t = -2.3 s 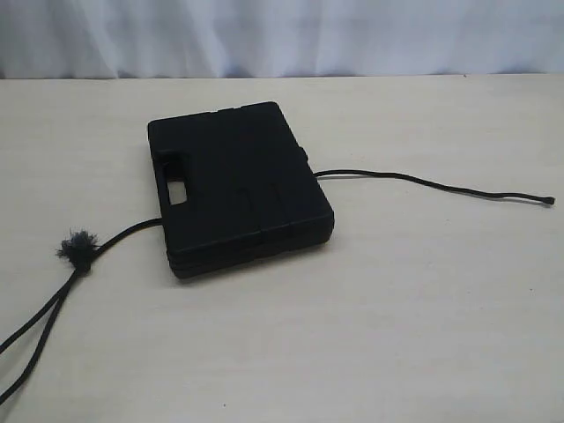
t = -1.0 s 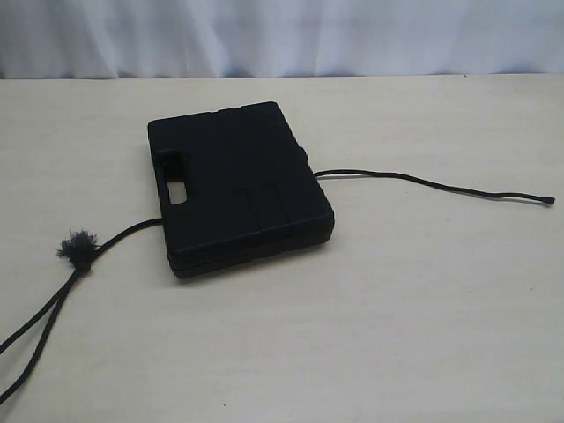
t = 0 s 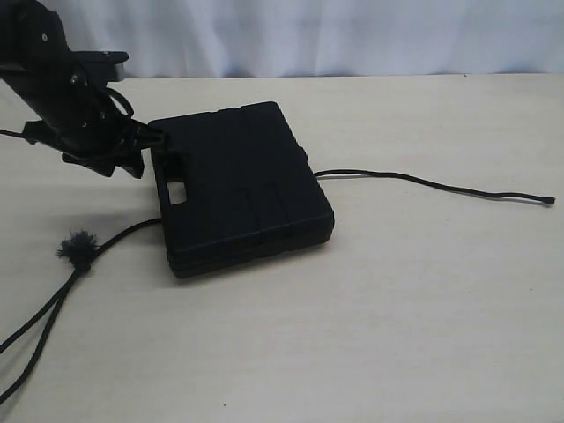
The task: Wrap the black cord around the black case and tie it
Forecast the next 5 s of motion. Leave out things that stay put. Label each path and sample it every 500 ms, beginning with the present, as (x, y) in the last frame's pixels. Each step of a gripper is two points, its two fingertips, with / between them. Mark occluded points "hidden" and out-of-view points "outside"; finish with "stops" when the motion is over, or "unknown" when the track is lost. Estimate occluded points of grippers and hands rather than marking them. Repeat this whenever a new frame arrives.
black plastic case: (240, 188) (240, 188) (240, 192) (247, 187) (257, 179) (266, 174) (274, 172) (274, 172) (273, 176) (279, 172) (298, 154)
robot's left gripper: (116, 173)/(145, 175) (150, 200)/(181, 196) (170, 196)/(183, 193) (177, 170)/(190, 165) (193, 162)/(208, 153) (195, 162)/(210, 153) (207, 156)/(221, 145) (207, 155)/(222, 144) (206, 155)/(221, 144) (143, 92)/(176, 104) (75, 208)/(68, 249)
robot's right gripper: outside outside outside outside (374, 105)/(378, 101) (299, 204)/(301, 200) (269, 266)/(292, 221) (237, 278)/(270, 201) (251, 230)/(273, 179) (249, 218)/(281, 171) (300, 197)/(348, 171)

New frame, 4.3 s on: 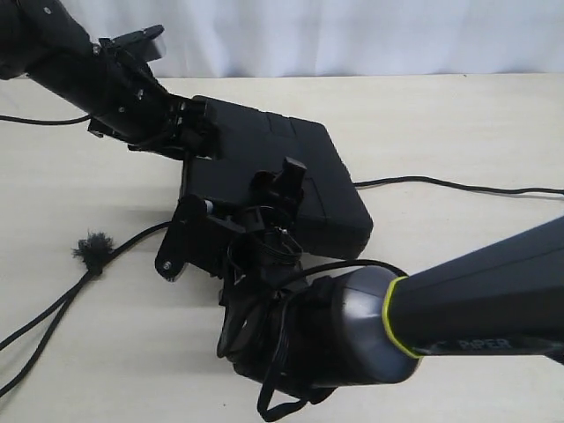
black plastic case: (271, 179) (291, 161) (310, 144) (313, 140) (312, 140) (312, 140) (312, 140) (311, 140) (305, 142) (298, 144) (289, 152)
black cord: (206, 234) (206, 234) (206, 234) (206, 233) (219, 224) (295, 185) (299, 164) (313, 155) (328, 154) (338, 154) (332, 159)
robot's left gripper: (184, 154)/(204, 153) (68, 144)/(81, 180) (96, 231)/(89, 272) (97, 247)/(109, 281) (99, 246)/(107, 255) (150, 143)/(160, 136) (155, 108)/(158, 95) (184, 116)/(183, 102) (240, 74)/(246, 60) (243, 77)/(251, 66) (234, 85)/(244, 76)
robot's right gripper: (239, 226)/(265, 174) (274, 183)/(322, 152) (303, 200)/(350, 174) (302, 201)/(349, 174) (303, 201)/(349, 174) (303, 201)/(349, 174) (303, 201)/(349, 174) (303, 201)/(349, 174) (298, 208)/(341, 177) (278, 229)/(332, 193) (262, 200)/(325, 162)

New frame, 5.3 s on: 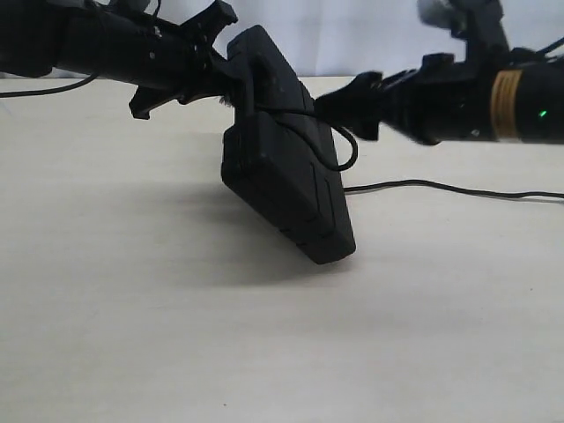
black plastic case: (287, 153) (287, 153) (285, 153) (284, 153) (254, 186) (246, 196) stops
black cord: (330, 160) (330, 160) (329, 159) (329, 159) (315, 173) (317, 162) (321, 160) stops
robot's left gripper: (234, 86)/(244, 76) (234, 86)/(244, 76) (229, 86)/(239, 77) (227, 84)/(239, 79) (195, 56)/(229, 61) (193, 159)/(196, 197) (241, 130)/(250, 166) (244, 145)/(247, 156) (237, 149)/(242, 159) stops
robot's right gripper: (314, 110)/(368, 111) (315, 146)/(347, 154) (315, 139)/(318, 139) (315, 142)/(317, 142) (314, 140)/(317, 140) (313, 75)/(314, 77) (314, 76)/(316, 78) (314, 71)/(318, 76) (390, 43)/(411, 72) (449, 27)/(472, 27) outside

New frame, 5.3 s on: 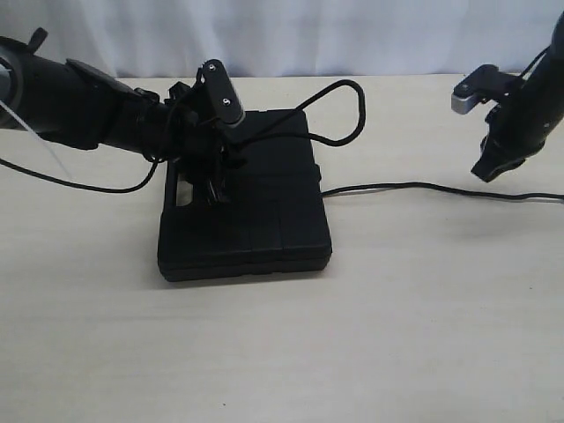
black plastic case: (246, 196) (246, 196) (246, 196) (244, 196) (247, 195) (250, 194) (260, 194) stops
black cord: (324, 160) (325, 173) (325, 175) (305, 165) (304, 157) (310, 150) (319, 149) (326, 150) (332, 160) (335, 167) (335, 172)
robot's left gripper: (240, 152)/(244, 162) (242, 164)/(244, 175) (244, 169)/(245, 179) (238, 166)/(239, 177) (250, 134)/(250, 146) (249, 102)/(249, 114) (262, 77)/(262, 89) (261, 75)/(262, 87) (265, 82)/(265, 94) (264, 84)/(265, 96) (266, 103)/(266, 115)
robot's right gripper: (481, 180)/(484, 177) (456, 194)/(465, 178) (482, 204)/(488, 186) (416, 176)/(418, 175) (358, 81)/(360, 83) (358, 79)/(360, 81) (354, 85)/(356, 87) (359, 109)/(361, 111) (356, 110)/(371, 120) (387, 103)/(410, 111) (384, 205)/(411, 207)

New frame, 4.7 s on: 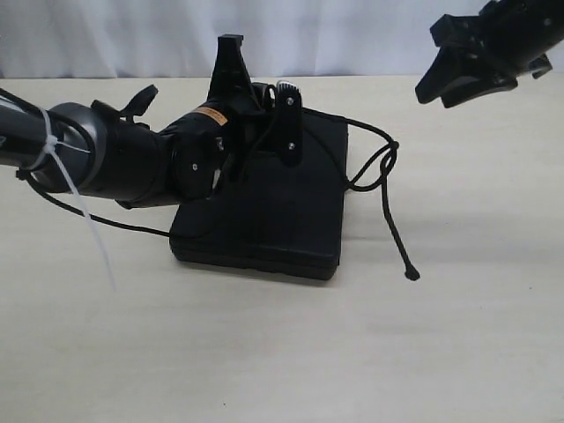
black plastic case: (264, 194) (264, 194) (264, 194) (264, 194) (252, 197) (237, 202) (241, 200) (241, 200) (241, 200) (241, 200) (202, 197)
black cord: (336, 168) (334, 175) (330, 177) (321, 173) (314, 165) (314, 159) (317, 163) (317, 164) (317, 164) (317, 164) (298, 166)
robot's left gripper: (265, 88)/(265, 100) (266, 104)/(266, 115) (266, 104)/(266, 115) (247, 80)/(250, 92) (205, 95)/(224, 129) (139, 112)/(163, 123) (264, 123)/(270, 128) (153, 144)/(162, 147) (159, 139)/(176, 145) (164, 179)/(195, 188) (118, 175)/(130, 175)
robot's right gripper: (414, 98)/(440, 104) (374, 233)/(401, 231) (346, 243)/(371, 243) (355, 218)/(358, 218) (362, 83)/(366, 83) (451, 12)/(454, 13) (445, 25)/(448, 26) (444, 27)/(447, 28) (445, 27)/(448, 28) (446, 27)/(449, 28) (502, 46)/(506, 47)

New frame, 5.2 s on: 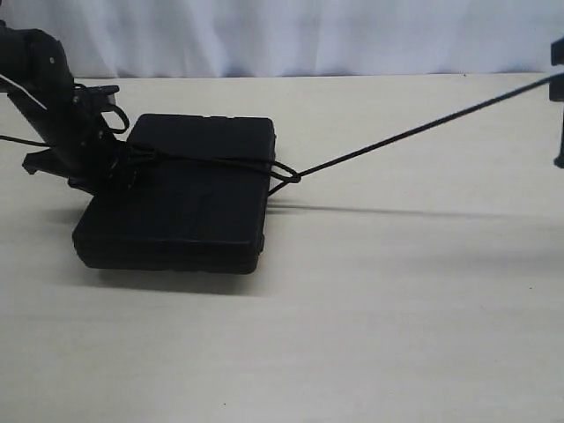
black cord: (289, 167) (295, 180) (285, 178) (285, 177) (285, 180) stops
robot's left gripper: (112, 198)/(124, 198) (118, 192)/(130, 192) (111, 187)/(122, 187) (102, 183)/(125, 183) (111, 178)/(134, 178) (95, 102)/(111, 103) (86, 129)/(86, 129) (2, 15)/(3, 15) outside outside outside
robot's right gripper: (555, 96)/(559, 97) (559, 186)/(562, 187) outside outside outside outside (548, 146)/(552, 146) outside outside outside outside

